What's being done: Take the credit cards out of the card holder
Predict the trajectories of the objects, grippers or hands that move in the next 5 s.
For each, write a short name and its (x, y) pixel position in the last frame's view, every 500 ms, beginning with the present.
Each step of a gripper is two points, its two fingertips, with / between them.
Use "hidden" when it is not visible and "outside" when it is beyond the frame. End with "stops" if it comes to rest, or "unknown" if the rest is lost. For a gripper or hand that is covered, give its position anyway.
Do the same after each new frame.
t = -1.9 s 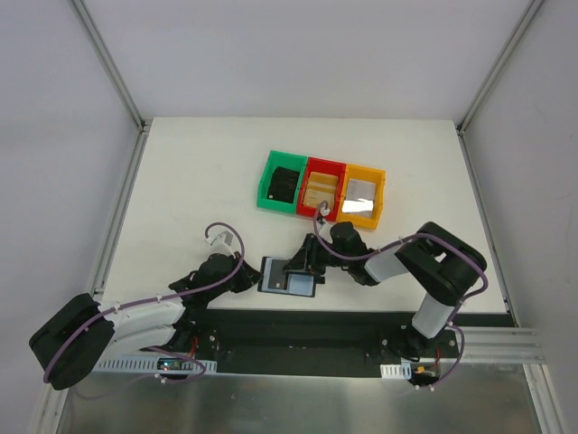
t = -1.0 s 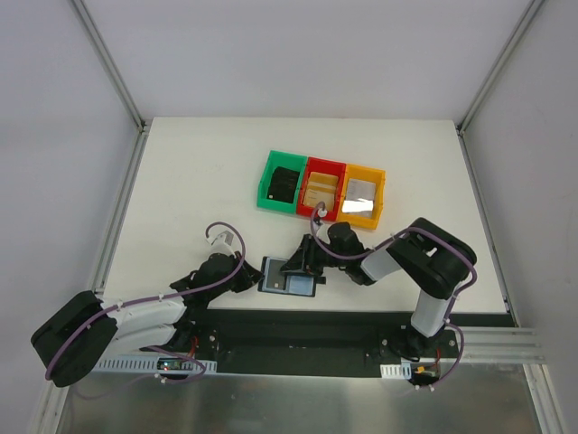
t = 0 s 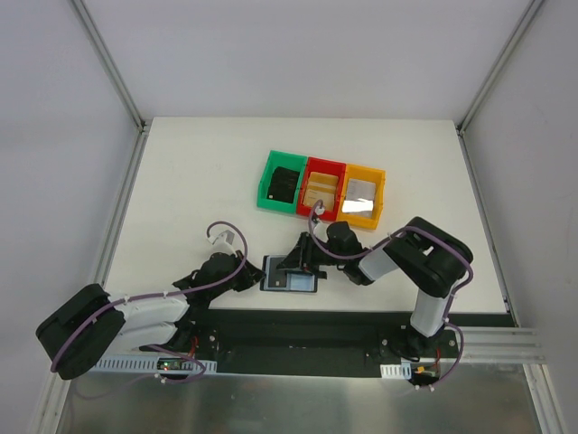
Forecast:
black card holder with clear sleeves: (290, 274) (289, 276) (289, 277) (288, 277) (288, 277) (288, 276) (286, 276) (281, 275) stops
black credit card: (279, 272) (280, 274) (281, 275) (282, 275) (284, 274) (284, 273) (287, 273) (292, 271) (303, 252) (309, 262) (312, 282)
robot's left gripper: (264, 274)/(265, 273) (264, 273)/(265, 273) (263, 274)/(263, 273) (262, 274)/(263, 273) (262, 273)/(263, 273) (262, 274)/(262, 274) (260, 274)/(261, 274) (253, 274)/(262, 270) (246, 263)/(269, 258) (269, 243)/(283, 254) (293, 264)/(295, 276)
robot's right gripper: (276, 267)/(280, 269) (277, 270)/(280, 271) (281, 271)/(283, 272) (284, 270)/(285, 271) (285, 270)/(286, 270) (287, 269)/(287, 269) (290, 270)/(290, 270) (295, 267)/(295, 267) (306, 251)/(306, 251) (317, 264)/(317, 264) (314, 278)/(314, 278)

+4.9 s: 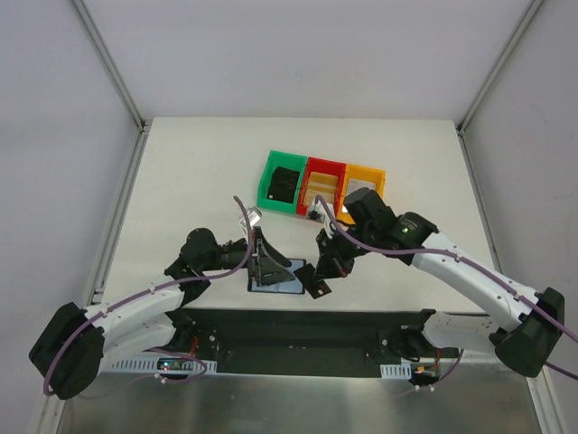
black credit card: (312, 281) (311, 284) (309, 286) (308, 284) (305, 277) (303, 273) (303, 273) (303, 248) (303, 203) (302, 186) (286, 186)
robot's left gripper: (292, 263)/(295, 275) (300, 274)/(299, 283) (302, 281)/(301, 283) (300, 279)/(300, 280) (295, 272)/(295, 273) (294, 269)/(294, 270) (294, 269)/(294, 270) (293, 264)/(293, 272) (258, 251)/(267, 261) (252, 259)/(266, 263) (250, 261)/(264, 265)
robot's right gripper: (314, 278)/(314, 278) (310, 281)/(310, 281) (308, 282)/(308, 282) (306, 282)/(308, 277) (306, 271)/(308, 267) (303, 267)/(304, 264) (302, 266)/(303, 265) (303, 267)/(303, 267) (313, 205)/(313, 205) (303, 186)/(303, 186) (280, 171)/(280, 171)

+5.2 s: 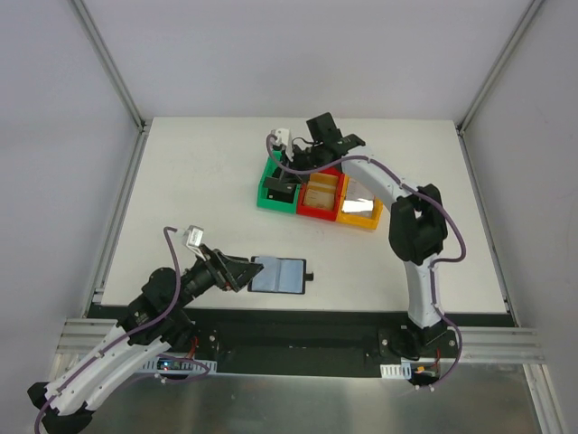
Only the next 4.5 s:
robot's right gripper: (280, 182)/(280, 182) (281, 187)/(281, 187) (280, 190)/(280, 190) (280, 191)/(280, 191) (280, 189)/(280, 189) (282, 189)/(282, 188) (285, 192)/(287, 185) (290, 168)/(297, 154) (272, 226)/(288, 202) (272, 244)/(287, 242)

